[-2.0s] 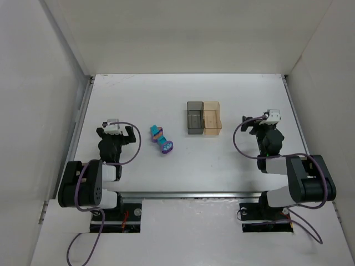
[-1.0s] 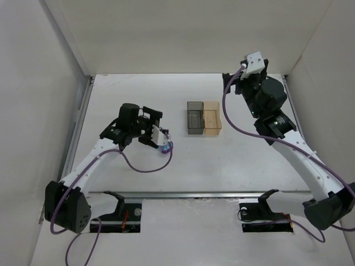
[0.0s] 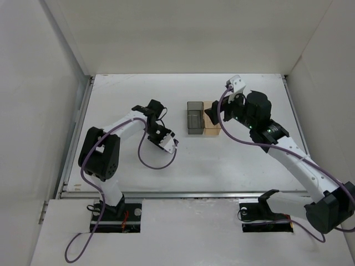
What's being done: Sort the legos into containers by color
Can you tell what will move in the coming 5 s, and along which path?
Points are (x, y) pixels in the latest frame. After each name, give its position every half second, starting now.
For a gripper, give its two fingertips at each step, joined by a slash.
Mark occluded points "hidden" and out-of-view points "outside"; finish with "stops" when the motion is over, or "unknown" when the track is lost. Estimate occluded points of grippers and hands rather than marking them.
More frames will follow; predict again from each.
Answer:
round purple lego: hidden hidden hidden hidden (189, 97) (196, 104) (195, 121) stops
rounded teal printed lego: hidden hidden hidden hidden hidden (166, 121) (168, 115) (172, 102) (177, 97) (181, 92) (180, 88)
purple and orange lego: hidden hidden hidden hidden hidden (162, 128) (165, 124) (170, 112) (175, 107) (179, 102) (178, 98)
teal square lego: hidden hidden hidden hidden hidden hidden (159, 126) (165, 115) (171, 111) (176, 106) (174, 103)
small teal lego: hidden hidden hidden hidden hidden (150, 132) (155, 130) (162, 119) (169, 113) (174, 109) hidden
robot's left gripper: (167, 139)/(163, 144) (169, 119)/(168, 126) (169, 107)/(171, 114) (166, 107)/(170, 113) (165, 114)/(169, 120) (161, 117)/(165, 121) (162, 112)/(167, 116) (170, 93)/(175, 96) (176, 92)/(181, 94) (175, 90)/(181, 92) (174, 88)/(179, 89)
robot's right gripper: (205, 109)/(221, 99) (196, 103)/(211, 93) (172, 110)/(183, 106) (171, 112)/(174, 111) (189, 100)/(194, 100) (194, 112)/(200, 112) (191, 107)/(203, 106) (189, 109)/(204, 99) (178, 116)/(192, 104) (171, 112)/(185, 104) (169, 107)/(180, 102)

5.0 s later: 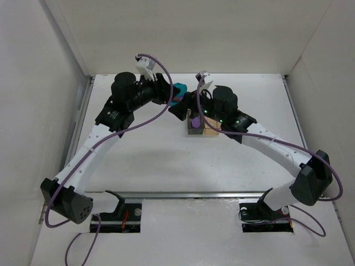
rounded teal printed lego: (180, 89) (173, 82) (158, 80) (150, 84) (156, 91) (163, 94) (164, 94) (164, 92) (159, 81) (164, 92) (176, 111)
purple and orange lego: (178, 98) (174, 92) (161, 89) (154, 93) (159, 100) hidden hidden hidden (182, 118) (195, 117) (192, 123)
teal square lego: (174, 103) (175, 108) (173, 125) (165, 140) (163, 150) stops
purple curved lego: hidden hidden hidden (170, 142) (170, 147) stops
small teal lego: hidden hidden (175, 137) (173, 142) (174, 150) stops
robot's left gripper: (174, 88)/(180, 89) (170, 85)/(176, 86) (154, 78)/(161, 78) (143, 85)/(149, 85) (147, 90)/(154, 90) (158, 96)/(164, 97) (161, 95)/(166, 96) (159, 95)/(165, 96) (153, 80)/(159, 81) (156, 90)/(162, 91) (172, 106)/(175, 112)
robot's right gripper: (169, 107)/(180, 102) (169, 109)/(180, 104) (165, 130)/(176, 126) (159, 140)/(171, 134) (163, 126)/(175, 114) (155, 113)/(167, 102) (160, 108)/(165, 105) (161, 110)/(166, 106) (182, 119)/(188, 118) (190, 112)/(206, 110) (193, 102)/(204, 89)

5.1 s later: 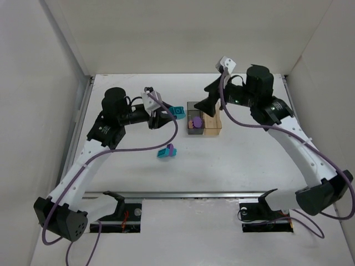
rounded teal printed lego: (177, 112) (181, 121) (193, 110) (206, 96) (213, 107) (211, 124) stops
teal square lego: (163, 153) (163, 153) (163, 153) (163, 153) (163, 153) (163, 153) (163, 153) (163, 153) hidden hidden (175, 121)
purple curved lego: (170, 150) (170, 150) (170, 150) (170, 150) (170, 150) (170, 150) (170, 150) (170, 150) hidden (178, 120) (181, 117)
small teal lego: (174, 152) (174, 152) (174, 152) (174, 152) (174, 152) (174, 152) (174, 152) (174, 151) (177, 142) (183, 120) (187, 117)
robot's left gripper: (174, 108)/(176, 115) (181, 117)/(181, 124) (180, 115)/(181, 123) (173, 102)/(181, 125) (163, 123)/(168, 142) (163, 140)/(162, 160) (163, 146)/(161, 162) (164, 147)/(165, 155) (165, 145)/(166, 151) (172, 117)/(174, 124) (175, 117)/(177, 124)
robot's right gripper: (194, 105)/(204, 89) (184, 131)/(187, 112) (181, 126)/(183, 117) (193, 107)/(198, 103) (212, 118)/(218, 117) (206, 110)/(222, 110) (207, 107)/(223, 105) (206, 109)/(222, 108) (198, 117)/(213, 112) (191, 119)/(196, 109) (186, 116)/(188, 109)

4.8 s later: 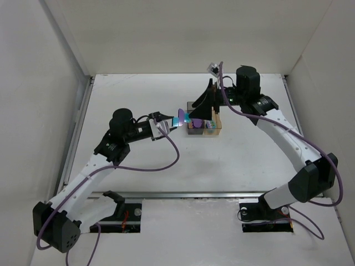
teal square lego: (175, 121) (175, 120) (172, 118) (168, 116) (189, 111) (207, 112) (213, 119) (215, 122) stops
purple curved lego: (181, 117) (181, 116) (187, 112) (194, 108) (219, 96) (240, 87) (242, 88) (230, 101) (209, 111) (199, 116) (191, 112)
small teal lego: (187, 117) hidden (193, 115) (199, 111) hidden hidden hidden (229, 110) hidden hidden (213, 110)
robot's left gripper: (174, 118)/(177, 126) (175, 116)/(177, 124) (172, 114)/(175, 121) (164, 113)/(168, 119) (178, 117)/(181, 122) (211, 108)/(214, 112) (209, 108)/(216, 116) (203, 102)/(208, 119) (204, 102)/(205, 126) (203, 109)/(202, 125) (196, 108)/(197, 123)
robot's right gripper: (189, 115)/(192, 106) (183, 117)/(184, 112) (185, 113)/(186, 110) (197, 105)/(200, 104) (214, 100)/(219, 100) (244, 83)/(251, 84) (243, 89)/(250, 90) (230, 102)/(236, 100) (205, 118)/(208, 114) (199, 120)/(202, 116) (202, 115)/(206, 112)

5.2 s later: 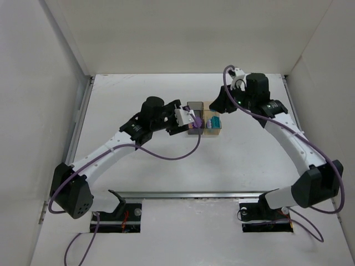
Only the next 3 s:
purple curved lego: (187, 110) (187, 110) (192, 112) (196, 118) stops
robot's left gripper: (181, 110)/(185, 123) (181, 111)/(186, 124) (189, 108)/(194, 120) (192, 104)/(198, 115) (191, 94)/(199, 111) (108, 94)/(130, 97) (101, 108)/(123, 108)
robot's right gripper: (210, 106)/(215, 104) (210, 104)/(219, 104) (209, 96)/(224, 96) (219, 89)/(235, 87) (223, 92)/(239, 90) (271, 98)/(293, 106) (291, 106)/(312, 121)

